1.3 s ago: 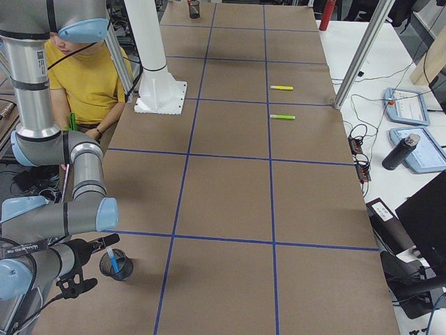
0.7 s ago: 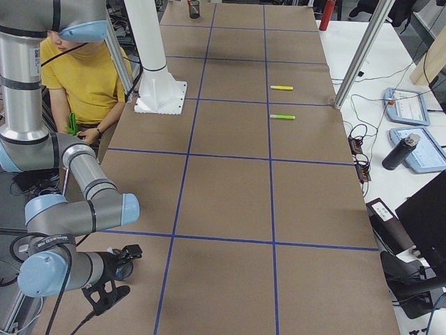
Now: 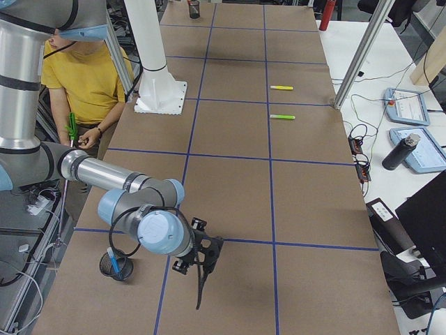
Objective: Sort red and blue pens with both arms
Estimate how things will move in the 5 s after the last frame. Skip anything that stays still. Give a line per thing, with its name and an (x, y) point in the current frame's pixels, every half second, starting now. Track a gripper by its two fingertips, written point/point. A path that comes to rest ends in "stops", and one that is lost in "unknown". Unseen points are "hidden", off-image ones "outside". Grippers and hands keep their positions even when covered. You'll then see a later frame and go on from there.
robot's right gripper: (201, 235)/(190, 263) (243, 210)/(241, 235) (248, 196)/(250, 219) (245, 199)/(247, 221) (242, 198)/(245, 220) (233, 199)/(237, 221) (227, 202)/(234, 224) stops

